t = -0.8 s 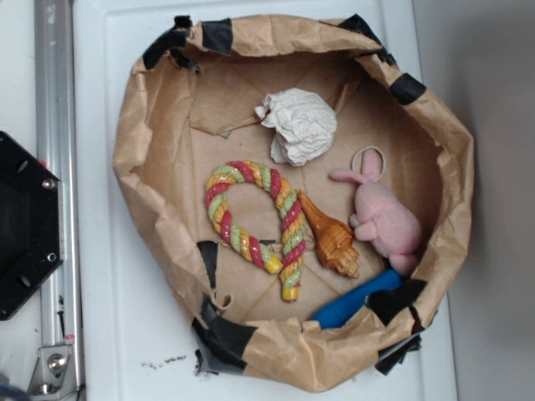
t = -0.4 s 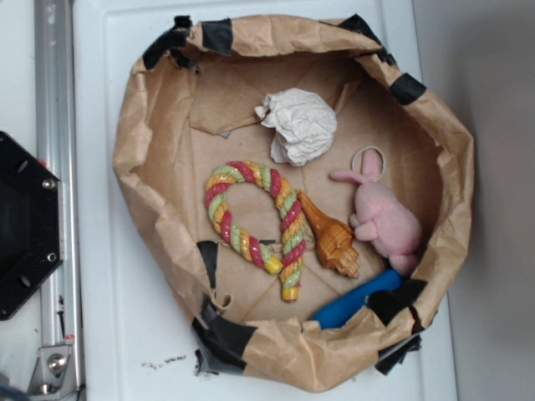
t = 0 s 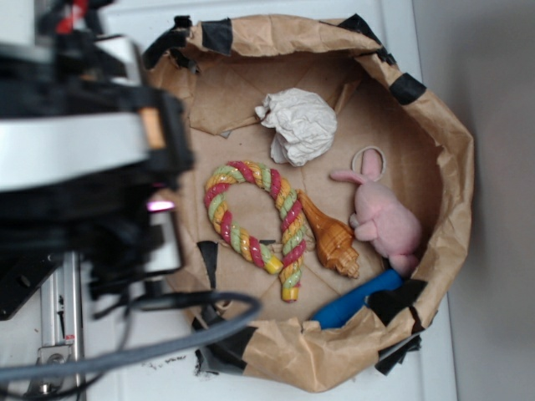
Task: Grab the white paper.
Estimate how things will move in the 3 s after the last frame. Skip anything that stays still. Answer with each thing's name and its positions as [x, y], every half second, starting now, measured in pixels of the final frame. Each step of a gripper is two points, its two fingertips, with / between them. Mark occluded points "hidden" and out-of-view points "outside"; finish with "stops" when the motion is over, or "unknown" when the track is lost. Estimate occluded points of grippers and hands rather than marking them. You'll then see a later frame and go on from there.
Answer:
crumpled white paper: [298, 125] [298, 125] [298, 125] hidden hidden [299, 129] [305, 157]
robot's right gripper: [143, 94]/[162, 212] [279, 80]/[279, 173] [281, 79]/[280, 172] [285, 95]/[263, 177] [295, 88]/[259, 154] [321, 86]/[297, 136] [295, 138]/[281, 175]

